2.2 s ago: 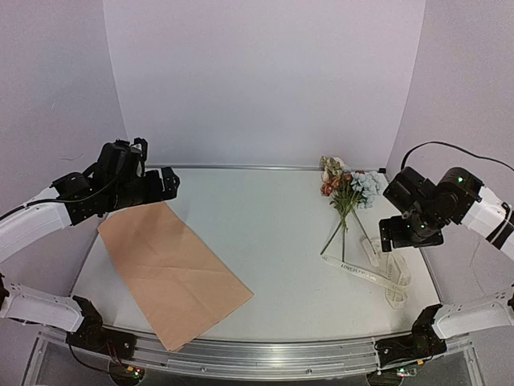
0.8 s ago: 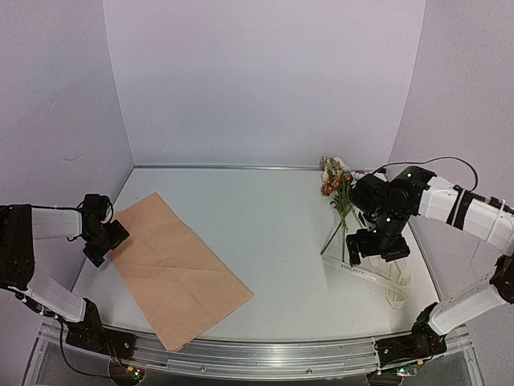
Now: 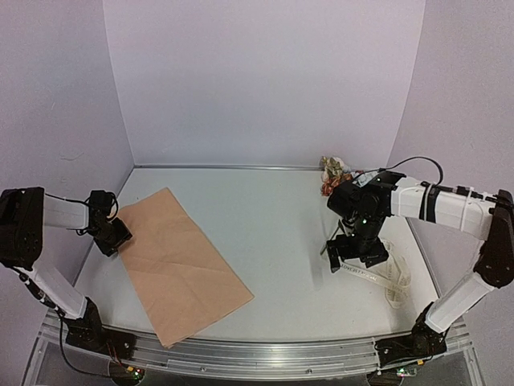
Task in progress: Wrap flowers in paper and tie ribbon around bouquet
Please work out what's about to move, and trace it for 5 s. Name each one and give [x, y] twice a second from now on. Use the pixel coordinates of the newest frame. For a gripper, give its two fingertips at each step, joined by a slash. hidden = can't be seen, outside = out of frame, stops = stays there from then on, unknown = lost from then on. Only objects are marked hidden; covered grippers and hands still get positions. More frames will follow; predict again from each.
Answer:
peach and beige wrapping paper: [177, 265] [193, 257] [205, 255] [222, 258] [223, 258] [226, 258] [228, 258] [226, 257] [224, 257] [221, 256] [217, 255]
left gripper: [130, 238]/[119, 249] [155, 223]/[148, 228] [173, 219]/[165, 223] [188, 228]/[170, 238] [189, 243]/[173, 253] [190, 246]/[178, 254] [189, 246]/[181, 253] [188, 244]/[177, 253] [189, 249]/[178, 255] [186, 246]/[176, 251] [184, 243]/[175, 247]
right gripper: [333, 272]/[366, 267] [314, 272]/[346, 267] [293, 273]/[324, 271] [280, 276]/[310, 278] [274, 280]/[299, 284] [266, 277]/[286, 283] [260, 275]/[277, 280] [258, 274]/[274, 280] [256, 273]/[272, 280] [254, 273]/[269, 279] [251, 272]/[267, 279]

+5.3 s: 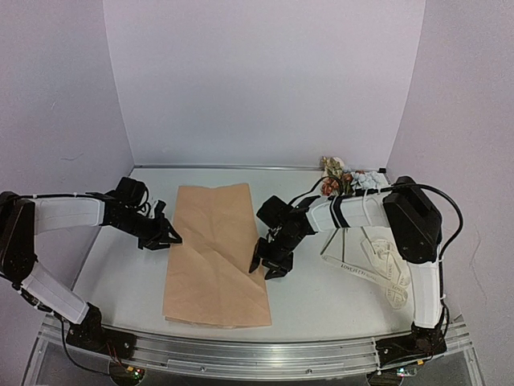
peach and beige wrapping paper: [215, 255] [215, 255] [213, 256] [211, 257] [220, 248] [239, 248] [251, 254] [252, 253] [252, 256] [252, 259] [252, 261]
left gripper: [182, 241]/[174, 245] [180, 244]/[174, 247] [178, 246]/[173, 249] [177, 242]/[173, 245] [202, 222]/[199, 225] [242, 211]/[239, 213] [257, 219]/[254, 221] [258, 222]/[255, 224] [261, 225]/[257, 227] [265, 228]/[262, 230] [267, 231]/[264, 233]
right gripper: [250, 272]/[265, 279] [250, 272]/[264, 279] [249, 273]/[263, 279] [246, 274]/[260, 280] [246, 280]/[265, 285] [263, 267]/[291, 272] [269, 244]/[300, 247] [265, 246]/[295, 242] [263, 247]/[289, 243] [262, 246]/[280, 246] [262, 246]/[273, 247]

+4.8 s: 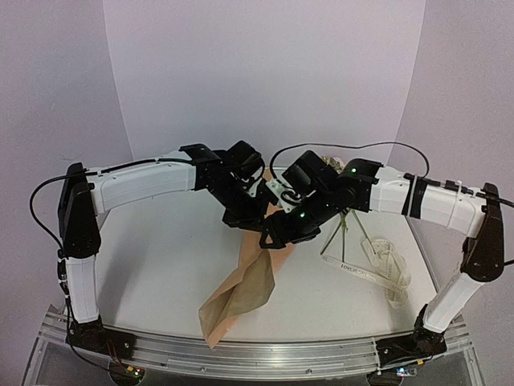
peach and beige wrapping paper: [252, 261] [252, 261] [254, 265] [265, 268] [259, 274] [267, 283] [288, 290] [298, 291] [296, 285] [279, 272] [262, 258]
left gripper: [267, 230]/[264, 232] [266, 232]/[263, 234] [270, 234]/[259, 237] [258, 227]/[233, 233] [237, 236]/[211, 241] [224, 263]/[201, 268] [220, 283]/[199, 288] [246, 265]/[224, 269] [253, 250]/[231, 253] [239, 236]/[219, 241] [225, 223]/[206, 229]
right gripper: [261, 246]/[275, 247] [264, 247]/[271, 248] [268, 248]/[272, 250] [282, 250]/[285, 252] [302, 254]/[305, 256] [329, 267]/[332, 268] [355, 282]/[359, 284] [362, 291]/[365, 293] [359, 296]/[362, 297] [344, 295]/[347, 297] [329, 294]/[332, 296]

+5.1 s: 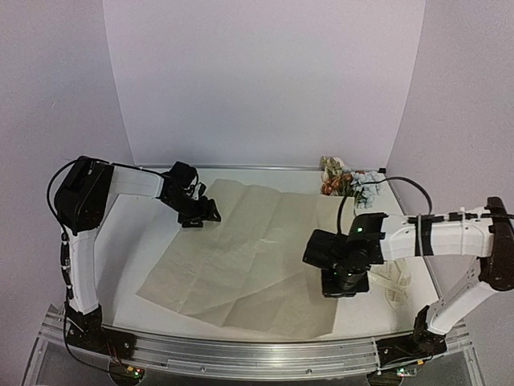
peach and beige wrapping paper: [257, 255] [239, 252] [239, 253] [239, 253] [239, 253] [230, 254] [227, 254] [227, 253] [217, 252] [207, 250] [206, 252]
blue flower stem: [354, 204] [354, 204] [354, 204] [354, 204] [354, 204] [342, 201] [335, 200] [334, 200] stops
orange flower stem: [341, 206] [341, 206] [341, 206] [341, 206] [341, 206] [333, 209] stops
cream flower stem: [345, 196] [345, 196] [345, 196] [345, 196] [345, 196] [335, 197] [330, 197] stops
left gripper: [221, 220]/[203, 226] [221, 197]/[201, 201] [250, 219]/[227, 223] [256, 244]/[231, 248] [251, 247]/[227, 252] [233, 238]/[210, 245] [222, 232]/[200, 241] [216, 228]/[195, 240] [204, 225]/[184, 238] [192, 223]/[173, 236] [191, 225]/[172, 238]
right gripper: [325, 294]/[328, 296] [298, 276]/[319, 281] [314, 251]/[337, 261] [324, 237]/[340, 248] [326, 238]/[334, 243] [315, 236]/[320, 243] [317, 229]/[327, 238] [329, 220]/[353, 228] [327, 211]/[351, 219] [325, 205]/[349, 212] [327, 219]/[349, 226]

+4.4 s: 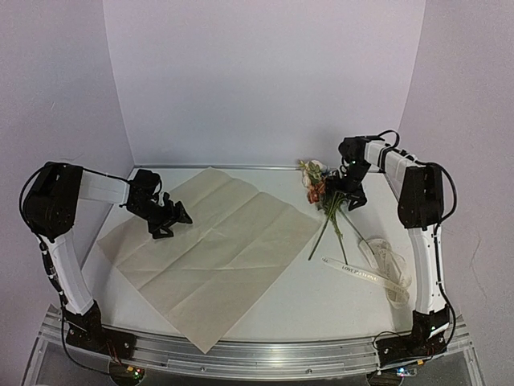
peach and beige wrapping paper: [207, 250] [206, 252] [206, 253] [208, 252] [222, 250] [231, 249] stops
blue flower stem: [334, 203] [335, 204] [335, 207] [336, 208] [333, 188] [307, 185] [281, 195] [278, 203] stops
orange flower stem: [329, 211] [330, 211] [330, 213] [329, 215] [327, 195] [301, 190] [274, 200] [271, 207] stops
cream flower stem: [330, 197] [330, 198] [330, 199] [329, 203] [327, 203] [323, 203] stops
cream printed ribbon: [381, 271] [381, 271] [381, 272] [382, 274] [380, 271] [371, 269] [361, 268] [358, 269] [359, 269] [365, 269] [372, 269]
left gripper: [192, 223]/[173, 236] [191, 225]/[172, 238] [190, 226]/[171, 239] [193, 225]/[173, 238] [208, 221]/[190, 234] [220, 214]/[202, 228] [230, 204]/[212, 216] [232, 212]/[213, 224] [229, 220]/[209, 231] [227, 224]/[207, 236] [225, 228]/[205, 242]
right gripper: [325, 203]/[349, 210] [327, 217]/[349, 224] [329, 228]/[346, 233] [334, 229]/[337, 230] [330, 208]/[333, 209] [303, 202]/[308, 205] [278, 204]/[289, 214] [281, 251]/[297, 253] [289, 273]/[293, 270] [313, 275]/[317, 273] [336, 278]/[340, 276]

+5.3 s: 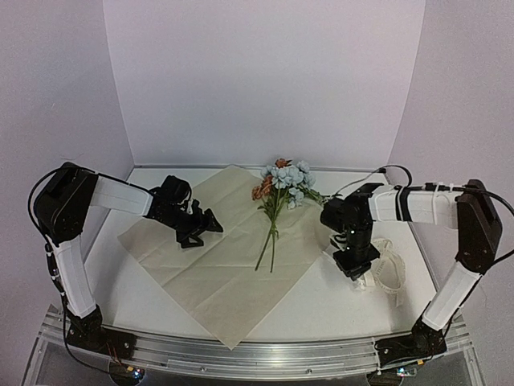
cream flower stem: [320, 203] [320, 203] [320, 203] [320, 203] [320, 203] [320, 203] [320, 203] [318, 205] [315, 208] [311, 210] [310, 210]
left gripper: [223, 231]/[203, 245] [223, 231]/[203, 245] [224, 230]/[204, 244] [225, 223]/[205, 237] [226, 218]/[206, 232] [227, 216]/[207, 230] [228, 214]/[208, 229] [228, 213]/[208, 228] [229, 212]/[209, 226] [228, 215]/[209, 230] [225, 229]/[206, 244]
right gripper: [352, 279]/[356, 278] [352, 252]/[371, 248] [337, 222]/[357, 219] [329, 212]/[343, 210] [333, 214]/[347, 214] [337, 213]/[352, 216] [341, 212]/[356, 218] [338, 221]/[353, 231] [330, 235]/[345, 246] [321, 253]/[336, 256] [323, 256]/[338, 256]

